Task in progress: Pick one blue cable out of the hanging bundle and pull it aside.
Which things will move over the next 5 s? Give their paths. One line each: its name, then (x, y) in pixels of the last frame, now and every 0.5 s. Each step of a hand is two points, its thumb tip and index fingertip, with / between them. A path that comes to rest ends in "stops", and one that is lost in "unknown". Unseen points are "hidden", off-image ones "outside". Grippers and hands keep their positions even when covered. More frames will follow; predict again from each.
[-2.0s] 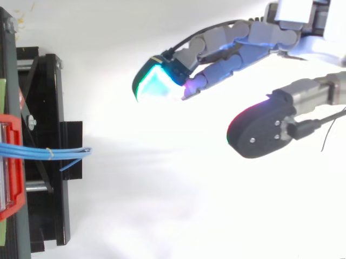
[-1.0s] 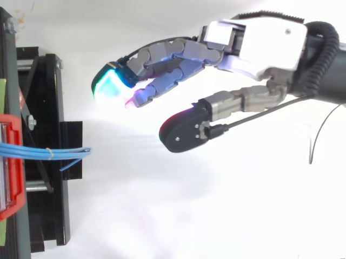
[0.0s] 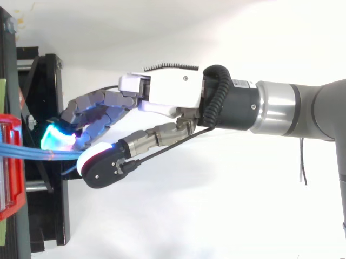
blue cable: (49, 152) (55, 158) (55, 157) (55, 158) (51, 162) (53, 165) (51, 168) (48, 170) (50, 171) (54, 170) (59, 170)
blue cable bundle with yellow tie: (49, 156) (53, 162) (53, 162) (52, 163) (49, 166) (50, 169) (47, 174) (45, 176) (44, 178) (44, 179) (43, 180)
robot hand with glowing fingertips: (82, 170)/(54, 153) (91, 191)/(71, 175) (90, 186)/(75, 171) (83, 185)/(68, 169) (73, 187)/(55, 167) (85, 189)/(61, 172) (81, 191)/(53, 175) (75, 195)/(43, 178) (73, 200)/(42, 184) (71, 205)/(45, 194) (68, 210)/(48, 204)

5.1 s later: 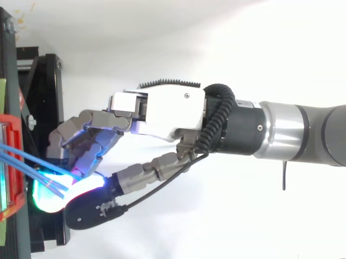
blue cable: (59, 169) (62, 159) (69, 148) (84, 132) (87, 118) (87, 112) (87, 103) (77, 91) (79, 83) (82, 59) (80, 53)
blue cable bundle with yellow tie: (43, 181) (46, 172) (50, 164) (53, 158) (49, 155) (52, 154) (53, 154) (54, 158) (52, 161) (49, 163) (48, 164)
robot hand with glowing fingertips: (68, 212)/(49, 206) (71, 198)/(59, 196) (78, 188)/(69, 184) (86, 170)/(77, 165) (82, 143)/(82, 148) (86, 142)/(85, 138) (88, 132)/(86, 126) (85, 118)/(85, 110) (86, 118)/(88, 107) (92, 89)/(96, 75) (97, 75)/(100, 61)

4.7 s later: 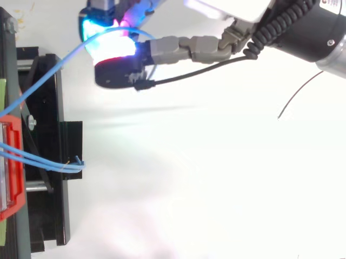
blue cable: (82, 46) (79, 57) (76, 69) (74, 80) (75, 84) (76, 95) (76, 120) (82, 126) stops
robot hand with glowing fingertips: (95, 69)/(101, 56) (99, 79)/(99, 65) (102, 90)/(98, 74) (105, 100)/(96, 83) (103, 101)/(97, 90) (103, 115)/(101, 106) (110, 141)/(108, 138) (118, 142)/(117, 145) (119, 142)/(119, 146) stops

